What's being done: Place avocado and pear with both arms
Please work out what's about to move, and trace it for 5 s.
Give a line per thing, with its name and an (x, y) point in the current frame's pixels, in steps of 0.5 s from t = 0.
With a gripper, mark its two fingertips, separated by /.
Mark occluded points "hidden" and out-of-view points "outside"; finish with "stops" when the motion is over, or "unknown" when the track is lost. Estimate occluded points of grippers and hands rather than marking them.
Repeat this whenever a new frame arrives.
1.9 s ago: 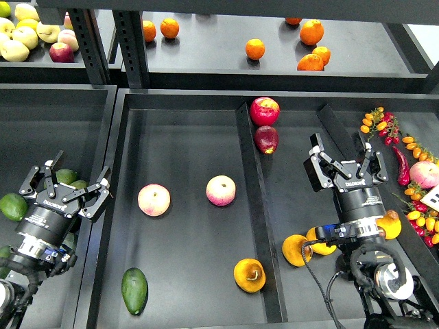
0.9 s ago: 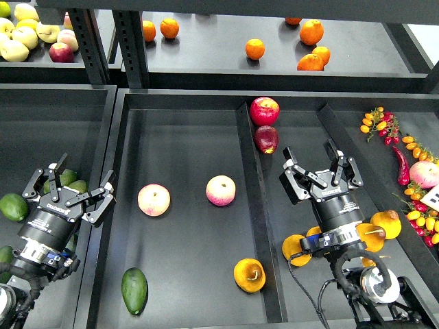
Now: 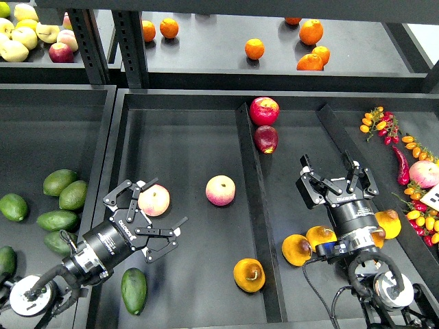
robot's left gripper: (163, 186)/(189, 222) (187, 208)/(184, 252) (185, 222)/(164, 258) (165, 249)/(128, 267) (155, 272)/(116, 284) (156, 279)/(117, 286) (146, 279)/(108, 285) (140, 281)/(102, 288) (138, 283)/(103, 290) (140, 287)/(109, 294) (139, 292)/(120, 297)

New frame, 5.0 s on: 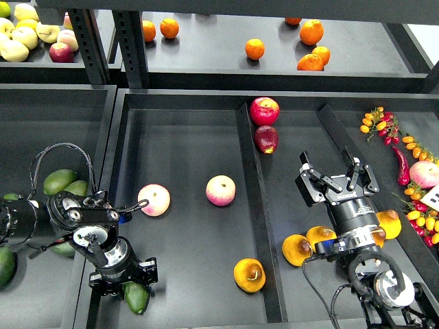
green avocado: (135, 291) (142, 287) (152, 252) (104, 208) (27, 209) (7, 234) (17, 253) (24, 264) stops
robot's left gripper: (139, 292)/(118, 297) (144, 287)/(133, 291) (156, 247)/(146, 250) (101, 196)/(90, 201) (17, 204)/(5, 210) (4, 237)/outside (14, 254)/(0, 261) (25, 264)/(8, 273) (31, 263)/(9, 275) (36, 257)/(0, 275) (37, 233)/outside
robot's right gripper: (340, 155)/(304, 158) (337, 156)/(301, 158) (337, 156)/(301, 159) (336, 155)/(301, 157) (333, 122)/(296, 126) (331, 118)/(294, 123) (327, 119)/(290, 124) (327, 119)/(290, 124) (324, 121)/(287, 126) (324, 122)/(287, 127) (322, 124)/(285, 130)

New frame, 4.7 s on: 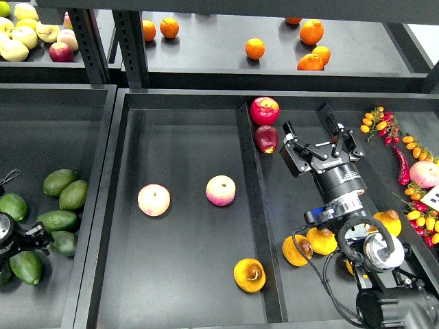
robot's left gripper: (37, 255)/outside (27, 203)/outside (17, 137)/(8, 176) (27, 109)/(49, 146) (50, 132)/(85, 155) (62, 139)/(101, 155) (83, 144)/(121, 161) (86, 149)/(124, 164) stops
robot's right gripper: (324, 122)/(287, 128) (312, 128)/(277, 135) (294, 140)/(259, 150) (294, 144)/(259, 153) (284, 155)/(252, 178) (277, 200)/(260, 238) (292, 239)/(288, 281) (298, 247)/(295, 287) (281, 245)/(279, 284) (276, 252)/(275, 291) (271, 251)/(269, 289)

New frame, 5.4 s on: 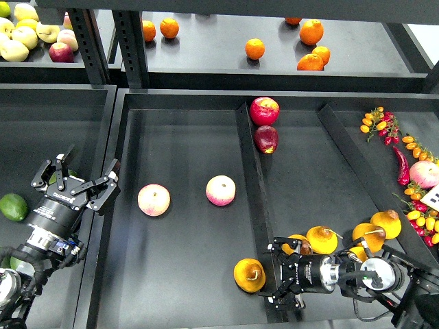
yellow pear: (250, 275) (250, 275) (249, 273) (247, 270) (245, 268) (249, 245) (279, 251) (300, 270) (306, 284) (305, 289) (307, 288)
robot's left gripper: (86, 149)/(124, 165) (86, 149)/(123, 165) (86, 150)/(123, 166) (86, 150)/(123, 166) (86, 150)/(123, 166) (90, 152)/(127, 168) (97, 154)/(134, 172) stops
robot's right gripper: (267, 251)/(265, 288) (261, 252)/(259, 288) (258, 256)/(256, 284) (253, 261)/(251, 278) (249, 258)/(247, 267) (252, 225)/(249, 234) (294, 248)/(292, 257) (308, 261)/(306, 270) (314, 276)/(312, 287) (314, 279)/(311, 296) (317, 274)/(314, 300)

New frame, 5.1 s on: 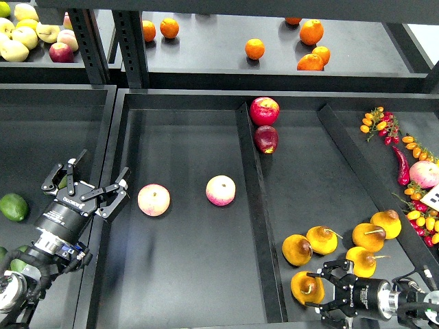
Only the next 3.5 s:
robot's left gripper: (98, 155)/(134, 173) (98, 155)/(134, 173) (100, 155)/(136, 174) (102, 156)/(138, 175) (106, 153)/(142, 173) (105, 166)/(139, 184) (85, 143)/(122, 157) (85, 86)/(129, 112)
robot's right gripper: (317, 273)/(314, 301) (319, 267)/(314, 301) (319, 221)/(307, 254) (308, 165)/(281, 190) (320, 133)/(287, 143) (313, 147)/(281, 161) (292, 165)/(262, 180) (324, 105)/(287, 120)

